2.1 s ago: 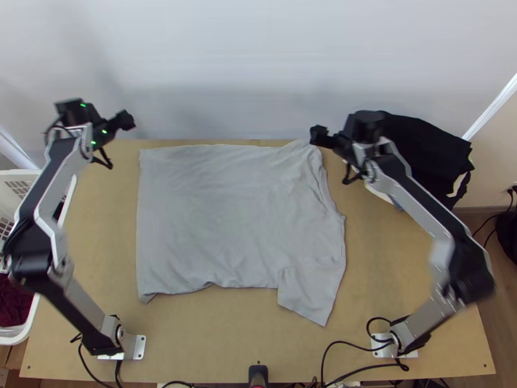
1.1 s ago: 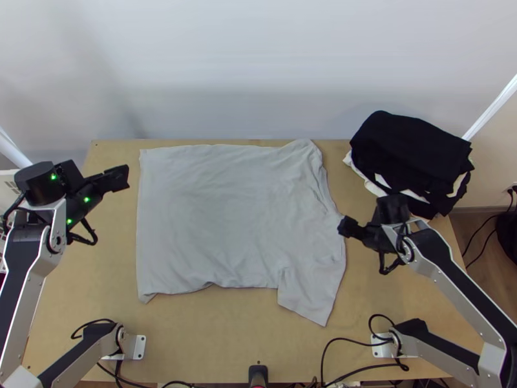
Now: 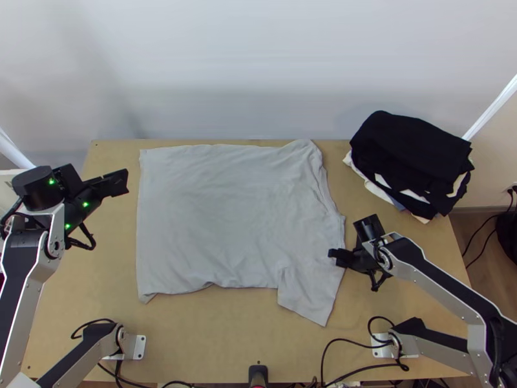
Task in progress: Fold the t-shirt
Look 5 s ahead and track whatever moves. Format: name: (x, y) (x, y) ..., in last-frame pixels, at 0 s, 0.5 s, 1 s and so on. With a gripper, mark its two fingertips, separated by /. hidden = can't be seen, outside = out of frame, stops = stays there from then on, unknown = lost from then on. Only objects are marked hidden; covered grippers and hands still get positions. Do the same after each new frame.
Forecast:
grey t-shirt: (241, 222) (241, 222) (241, 222) (241, 222) (241, 222) (241, 221) (243, 210) (238, 184) (229, 144) (229, 111) (234, 90)
robot's left gripper: (117, 172)/(117, 172) (124, 221)/(124, 221) (127, 291)/(127, 291) (135, 298)/(135, 298) (143, 297)/(143, 297) (146, 292)/(146, 292) (140, 247)/(140, 247) (113, 187)/(113, 187) (63, 115)/(63, 115) (7, 31)/(7, 31) outside
robot's right gripper: (342, 262)/(342, 262) (340, 259)/(340, 259) (339, 258)/(339, 258) (339, 258)/(339, 258) (340, 258)/(340, 258) (342, 255)/(342, 255) (351, 228)/(351, 228) (367, 179)/(367, 179) (381, 100)/(381, 100) outside outside

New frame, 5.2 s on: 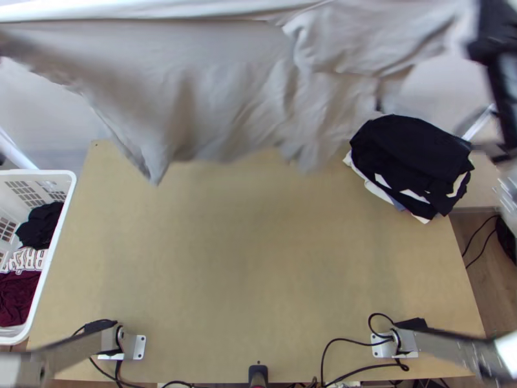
grey t-shirt: (236, 81) (263, 184) (234, 271) (243, 272) (245, 266) (241, 250) (240, 242) (239, 236) (239, 238) (239, 241) (239, 247)
robot's left gripper: outside outside (24, 183)/(24, 183) (101, 197)/(101, 197) (123, 184)/(123, 184) (119, 173)/(145, 164) (124, 164)/(149, 155) (125, 168)/(150, 159) (122, 170)/(148, 160) (119, 184)/(146, 174) (131, 194)/(135, 192)
robot's right gripper: outside outside (435, 166)/(435, 166) (365, 179)/(365, 179) (344, 168)/(344, 168) (332, 154)/(332, 154) (328, 146)/(328, 146) (327, 148)/(327, 148) (329, 156)/(329, 156) (333, 164)/(333, 164) (337, 179)/(337, 179)

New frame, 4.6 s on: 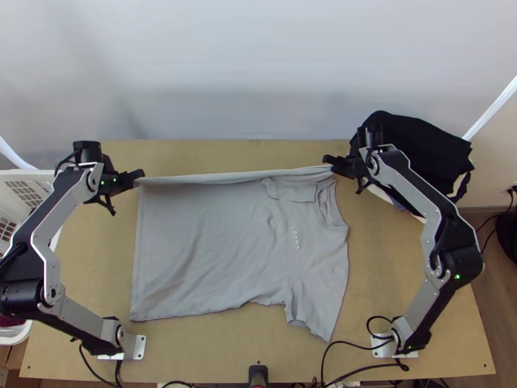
robot's left gripper: (120, 187)/(146, 176) (120, 201)/(146, 191) (132, 208)/(136, 206) (136, 218)/(136, 218) (126, 237)/(126, 237) (127, 262)/(127, 262) (126, 264)/(126, 264) (124, 277)/(124, 277) (128, 298)/(128, 298) (128, 311)/(128, 311) (135, 312)/(135, 312)
robot's right gripper: (334, 167)/(334, 167) (337, 182)/(337, 182) (335, 194)/(335, 194) (338, 198)/(338, 198) (348, 230)/(348, 230) (342, 267)/(342, 267) (344, 276)/(344, 276) (341, 279)/(341, 279) stops

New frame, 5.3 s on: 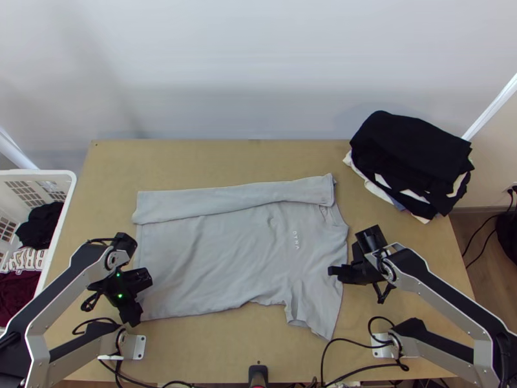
grey t-shirt: (239, 249) (240, 249) (240, 248) (241, 247) (242, 246) (242, 244) (242, 244) (242, 244) (242, 244) (242, 243) (240, 236)
robot's left gripper: (136, 314)/(136, 314) (134, 315)/(134, 315) (134, 281)/(148, 305) (127, 277)/(146, 298) (125, 269)/(145, 288) (125, 267)/(145, 286) (133, 275)/(137, 278) (127, 269)/(144, 284) (135, 276)/(135, 276) (124, 266)/(144, 285) (131, 268)/(131, 268)
robot's right gripper: (338, 276)/(338, 276) (338, 277)/(338, 277) (340, 274)/(340, 274) (346, 266)/(346, 266) (346, 258)/(346, 258) (346, 263)/(346, 263) (350, 283)/(350, 283) (346, 294)/(346, 294) (343, 294)/(343, 294) (345, 283)/(345, 283) (344, 263)/(344, 263)

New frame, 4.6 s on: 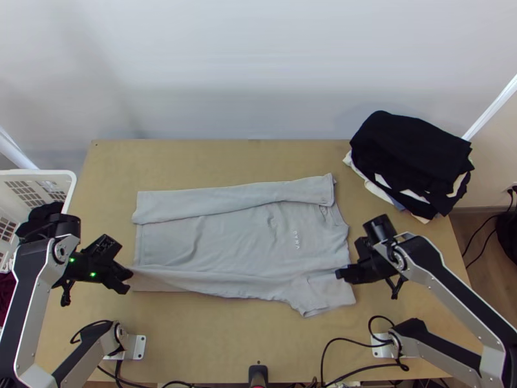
grey t-shirt: (242, 242) (240, 235) (238, 227) (235, 220) (234, 215) (234, 215) (234, 214) (234, 214) (234, 214) (229, 215) (203, 218)
robot's left gripper: (131, 272)/(134, 275) (119, 257)/(142, 274) (113, 240)/(139, 253) (106, 211)/(134, 220) (115, 197)/(137, 203) (137, 200)/(137, 200) (125, 196)/(125, 196) (123, 219)/(123, 219) (131, 218)/(131, 218) (156, 215)/(156, 215) (129, 215)/(129, 215)
robot's right gripper: (345, 277)/(345, 277) (344, 260)/(344, 260) (348, 235)/(348, 235) (341, 203)/(341, 203) (331, 179)/(331, 179) (324, 172)/(324, 172) (330, 152)/(330, 152) (345, 133)/(345, 133) (356, 108)/(356, 108) (364, 95)/(364, 95) (364, 96)/(364, 96)

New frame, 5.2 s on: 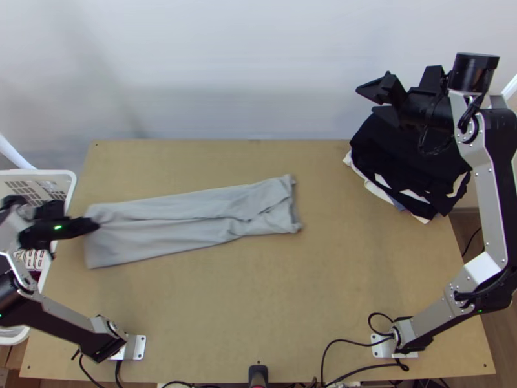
grey t-shirt: (193, 219) (191, 218) (207, 216) (226, 213) (239, 211) stops
robot's left gripper: (101, 224)/(101, 224) (111, 207)/(111, 207) (172, 196)/(172, 196) (223, 182)/(223, 182) (284, 190)/(284, 190) (268, 145)/(268, 145) (211, 162)/(211, 162) (187, 161)/(187, 161) (183, 163)/(183, 163) (179, 165)/(179, 165) (179, 166)/(179, 166)
robot's right gripper: (364, 96)/(364, 96) (362, 102)/(362, 102) (362, 112)/(362, 112) (361, 122)/(361, 122) (360, 132)/(360, 132) (331, 147)/(331, 147) (285, 179)/(285, 179) (259, 183)/(259, 183) (255, 189)/(255, 189) stops

